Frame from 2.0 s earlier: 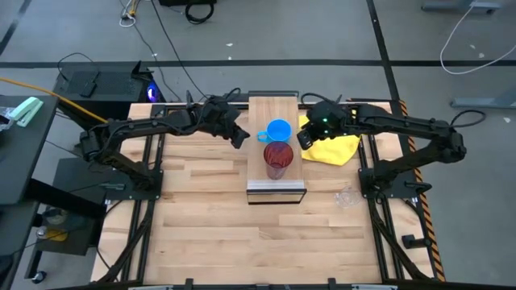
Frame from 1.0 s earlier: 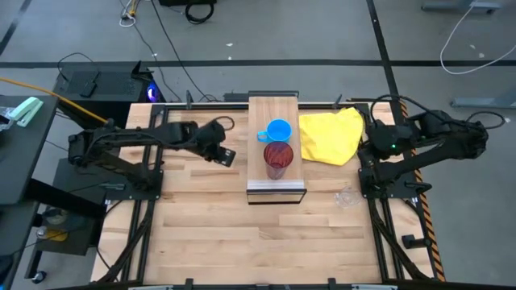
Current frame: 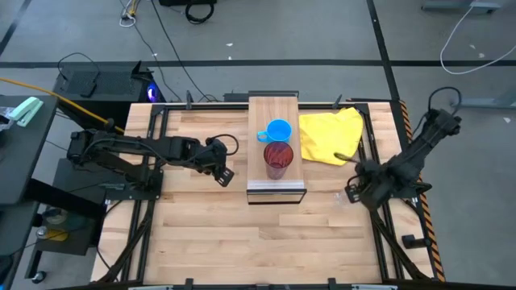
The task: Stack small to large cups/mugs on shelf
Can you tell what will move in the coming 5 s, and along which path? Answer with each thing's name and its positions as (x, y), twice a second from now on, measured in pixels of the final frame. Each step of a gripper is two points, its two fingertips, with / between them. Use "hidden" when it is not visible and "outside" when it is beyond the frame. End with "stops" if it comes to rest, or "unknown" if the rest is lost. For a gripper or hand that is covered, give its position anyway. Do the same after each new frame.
clear plastic cup: (347, 197) (347, 197) (347, 197) hidden hidden hidden hidden hidden hidden (335, 215) (332, 216)
robot's right gripper: (363, 195)/(364, 195) (363, 202)/(366, 201) (356, 201)/(359, 201) (346, 199)/(349, 199) (345, 198)/(347, 198) (340, 205)/(343, 205) (334, 214)/(336, 214) (327, 222)/(329, 221) (326, 214)/(328, 213) (343, 207)/(344, 206) (346, 209)/(346, 209)

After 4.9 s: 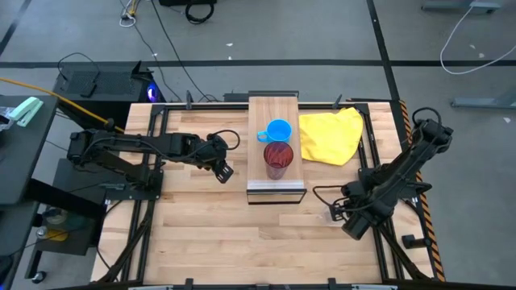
clear plastic cup: (334, 215) (325, 217) (307, 226) (296, 231) stops
robot's right gripper: (348, 208)/(348, 208) (336, 216)/(337, 215) (316, 220)/(316, 220) (303, 226)/(303, 226) (304, 226)/(305, 226) (317, 225)/(317, 224) (309, 227)/(310, 226) (308, 222)/(310, 221) (307, 230)/(311, 228) (308, 226)/(312, 223) (305, 224)/(309, 221)

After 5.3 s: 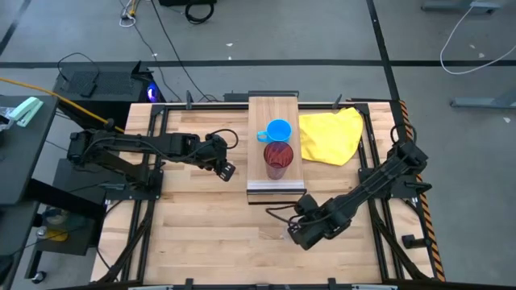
clear plastic cup: (293, 232) (293, 232) (293, 232) (293, 232) (293, 232) hidden (324, 184) (321, 129) (303, 93) (287, 95) (280, 106)
robot's right gripper: (304, 225)/(308, 223) (304, 231)/(308, 228) (301, 231)/(305, 228) (303, 230)/(306, 229) (304, 229)/(305, 229) (329, 220)/(329, 220) (334, 189)/(334, 189) (342, 127)/(342, 127) (317, 85)/(317, 85) (299, 88)/(299, 88) (291, 98)/(291, 98)

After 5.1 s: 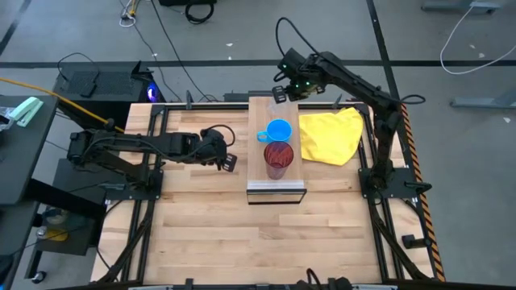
clear plastic cup: (278, 108) (278, 110) (275, 113) (273, 115) stops
robot's left gripper: (226, 155)/(227, 155) (226, 152)/(226, 153) (226, 152)/(227, 153) (226, 152)/(227, 153) (226, 153)/(227, 153) (226, 152)/(226, 153) (233, 130)/(234, 131) (247, 122)/(249, 123) (248, 123)/(250, 124) (253, 123)/(254, 124) (259, 122)/(260, 123)
robot's right gripper: (290, 100)/(290, 100) (289, 101)/(289, 101) (289, 106)/(289, 106) (287, 108)/(287, 108) (284, 108)/(286, 108) (284, 106)/(286, 106) (287, 100)/(289, 100) (303, 89)/(303, 88) (303, 102)/(303, 102) (289, 111)/(289, 111) (288, 110)/(288, 110)

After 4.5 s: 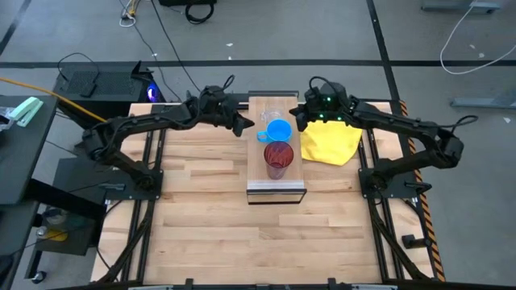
robot's left gripper: (253, 123)/(254, 124) (259, 122)/(260, 123) (258, 115)/(259, 115) (258, 114)/(259, 115) (260, 123)/(261, 123) (258, 116)/(259, 117) (258, 114)/(259, 115) (258, 113)/(259, 113) (255, 116)/(256, 116) (248, 105)/(249, 105) (234, 97)/(234, 97)
robot's right gripper: (289, 111)/(289, 111) (288, 110)/(288, 110) (288, 111)/(288, 111) (287, 111)/(287, 111) (289, 109)/(289, 109) (286, 113)/(286, 113) (286, 113)/(286, 113) (286, 113)/(286, 113) (289, 111)/(289, 111) (311, 96)/(311, 96) (337, 108)/(338, 108)

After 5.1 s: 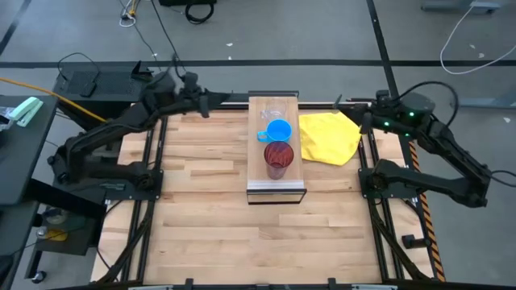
robot's left gripper: (230, 96)/(231, 96) (198, 119)/(198, 119) (144, 135)/(143, 136) (117, 137)/(116, 139) (119, 140)/(118, 142) (145, 136)/(145, 137) (178, 137)/(178, 138) (190, 142)/(189, 143) (195, 145)/(195, 146) (198, 149)/(198, 150) (198, 149)/(198, 150)
robot's right gripper: (339, 110)/(339, 110) (341, 118)/(341, 118) (406, 126)/(405, 126) (514, 135)/(514, 135) outside (420, 133)/(420, 133) (376, 142)/(375, 142) (349, 149)/(349, 149) (330, 157)/(330, 156) (322, 163)/(322, 162) (322, 163)/(322, 162)

